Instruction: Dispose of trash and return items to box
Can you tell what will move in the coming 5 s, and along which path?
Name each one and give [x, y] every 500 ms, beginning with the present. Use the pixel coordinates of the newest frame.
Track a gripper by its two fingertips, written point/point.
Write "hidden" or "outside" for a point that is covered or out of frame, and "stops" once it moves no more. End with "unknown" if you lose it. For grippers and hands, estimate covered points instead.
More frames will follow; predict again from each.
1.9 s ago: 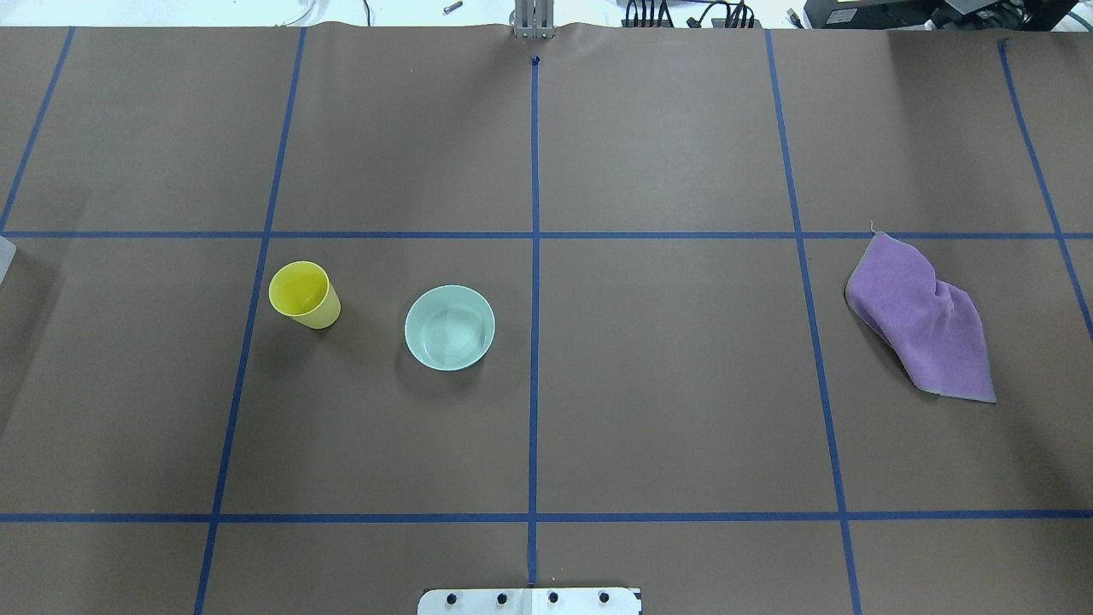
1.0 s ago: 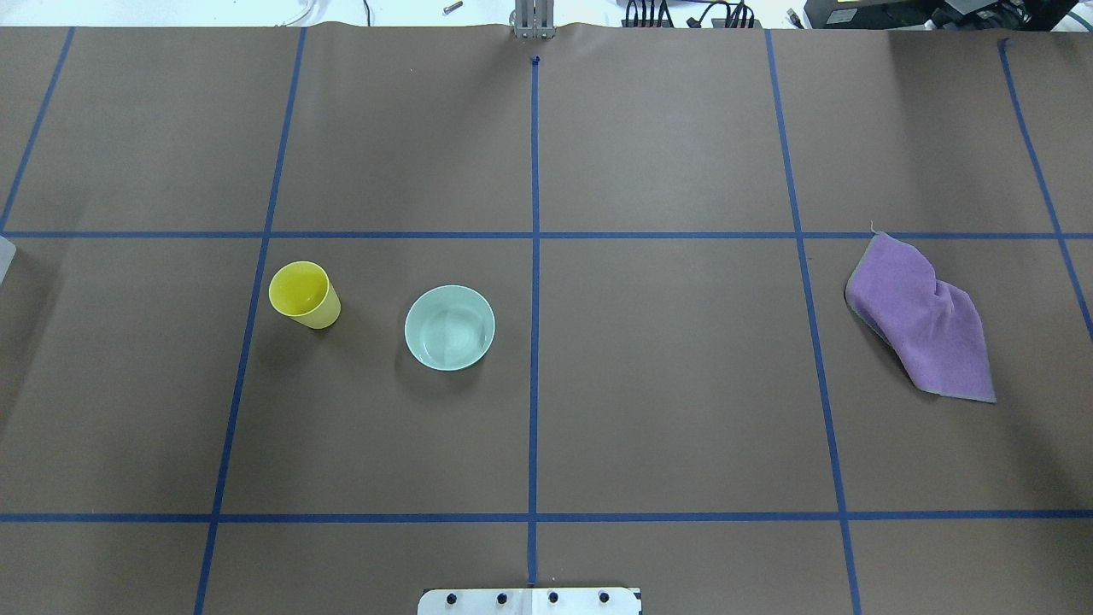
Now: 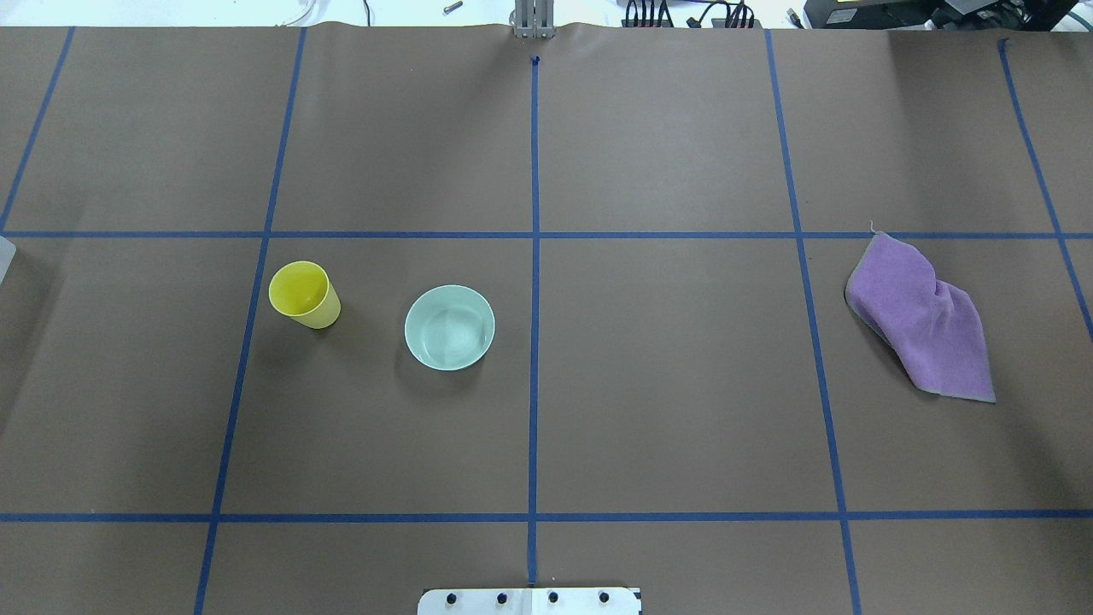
yellow cup: [304, 294] [304, 294] [304, 294] [304, 294] [304, 294] [304, 294] [265, 268] [218, 238] [46, 193] hidden hidden
robot's left gripper: outside outside/[57, 234] [142, 242]/[214, 246] [210, 258]/[275, 258] [236, 274]/[296, 274] [252, 296]/[305, 296] [281, 301]/[285, 301] [208, 249]/[210, 249] [6, 192]/[7, 192] outside outside
robot's right gripper: outside outside outside outside outside outside outside [1044, 262]/outside [983, 273]/[1042, 265] [960, 286]/[1019, 279] [950, 293]/[1008, 287]

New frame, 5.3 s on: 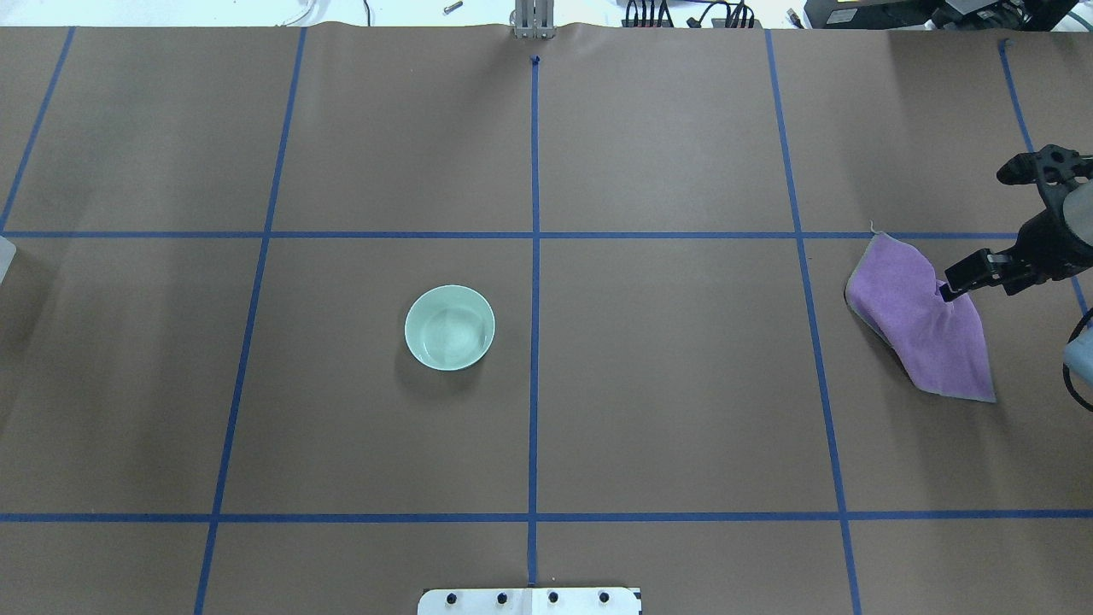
robot's left gripper: outside outside outside outside outside outside [46, 194]/[112, 180] [226, 255]/[291, 237] [331, 304]/[394, 286] [378, 333]/[438, 317] [401, 339]/[433, 331]
robot's right gripper: [946, 297]/[1004, 290] [938, 303]/[997, 295] [918, 296]/[977, 288] [902, 296]/[961, 290] [898, 306]/[951, 302] [915, 305]/[930, 304] [976, 265]/[979, 265] outside outside outside outside

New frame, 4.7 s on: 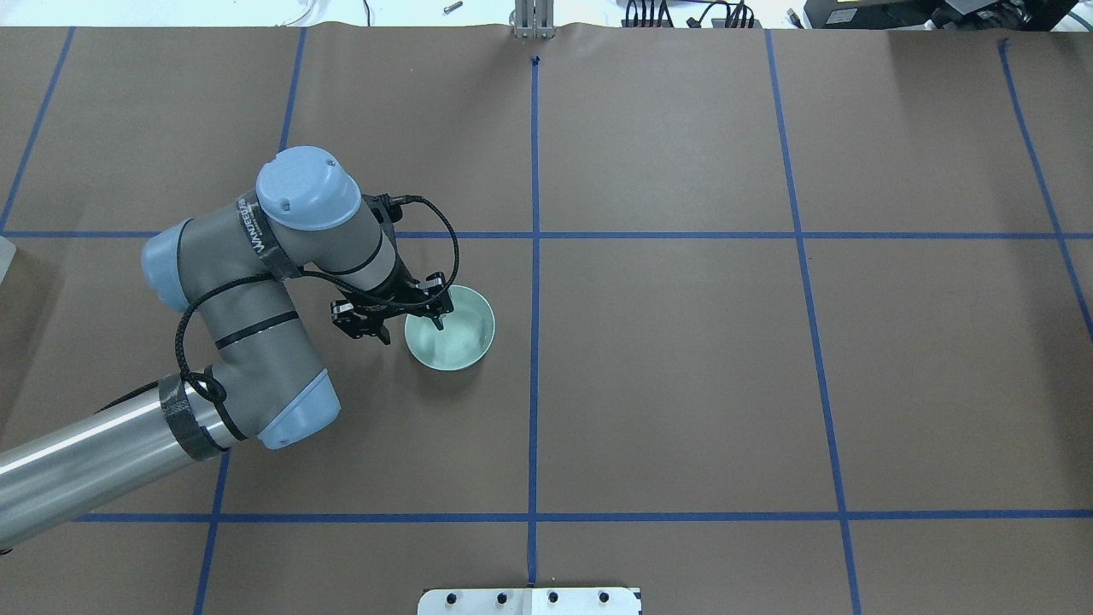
pale green bowl: [449, 328] [450, 322] [405, 294] [281, 247] [128, 232] hidden hidden hidden hidden hidden hidden
robot's left gripper: [386, 339]/[439, 324] [409, 336]/[421, 333] [360, 305]/[361, 304] [234, 256]/[235, 256] [5, 227]/[6, 227] outside outside outside outside outside outside
robot's right gripper: outside outside outside outside outside [1068, 212]/outside [1065, 213]/outside [1064, 213]/outside [1064, 213]/outside [1065, 215]/outside [1076, 222]/outside

